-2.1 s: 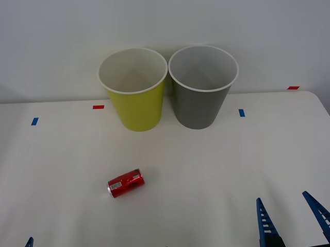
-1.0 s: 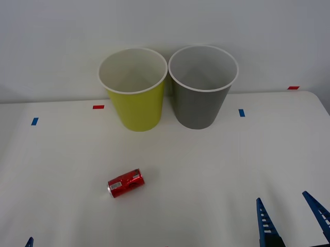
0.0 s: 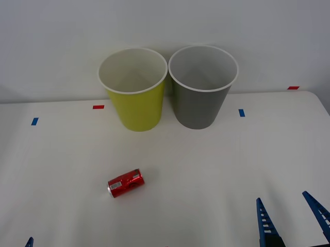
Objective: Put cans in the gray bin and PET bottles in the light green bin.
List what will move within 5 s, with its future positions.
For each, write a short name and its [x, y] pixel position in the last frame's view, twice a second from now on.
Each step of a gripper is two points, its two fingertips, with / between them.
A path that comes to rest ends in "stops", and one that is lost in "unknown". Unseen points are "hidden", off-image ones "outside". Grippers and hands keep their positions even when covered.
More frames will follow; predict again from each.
robot's left gripper: [29, 240]/outside [29, 240]/outside [29, 240]/outside [29, 240]/outside [41, 240]/outside [74, 229]/[41, 205] [89, 215]/[60, 188] [101, 207]/[75, 179] [101, 200]/[78, 172] [102, 194]/[81, 164] [107, 190]/[85, 160]

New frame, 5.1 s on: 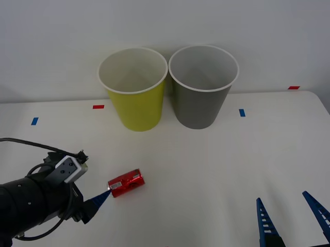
robot's left gripper: [108, 190]/[87, 160] [109, 200]/[93, 166] [108, 200]/[93, 170] [113, 197]/[98, 164] [122, 198]/[107, 166] [132, 197]/[117, 166] [136, 198]/[121, 169] [133, 200]/[116, 172] [140, 199]/[122, 173] [142, 198]/[123, 173] [141, 196]/[122, 172]

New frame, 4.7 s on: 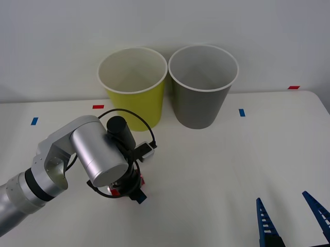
red soda can: [126, 183] [126, 183] [126, 183] [126, 182] [130, 175] [133, 167] [131, 150] [121, 120] [100, 85] [84, 33] [106, 7]
robot's left gripper: [141, 196]/[121, 172] [143, 197]/[124, 173] [144, 197]/[125, 173] [139, 190]/[129, 178] [133, 182]/[133, 181] [142, 164]/[142, 163] [140, 146]/[140, 145] [134, 119]/[133, 118] [114, 78]/[113, 77] [96, 20]/[95, 19] outside

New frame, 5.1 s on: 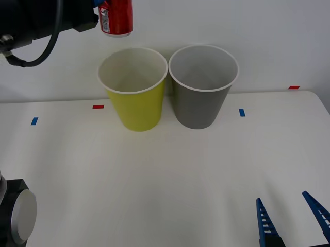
red soda can: [114, 3] [153, 0] [173, 3] [189, 6] [198, 11] [208, 14] [210, 18] [218, 23] hidden hidden hidden
robot's left gripper: outside outside outside outside outside [220, 2]/[219, 2] [219, 8]/[218, 8] [228, 13]/[227, 13] [231, 17]/[230, 16] [225, 18]/[222, 17] [235, 22]/[203, 9]

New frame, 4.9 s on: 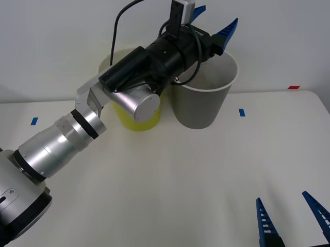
robot's left gripper: [235, 22]/[206, 10] [226, 21]/[192, 6] [196, 17]/[160, 2] [157, 26]/[118, 7] [120, 58]/[78, 40] [86, 76]/[42, 62] [60, 94]/[14, 84] [46, 134]/outside [47, 183]/[2, 175] [36, 216]/outside [37, 231]/outside

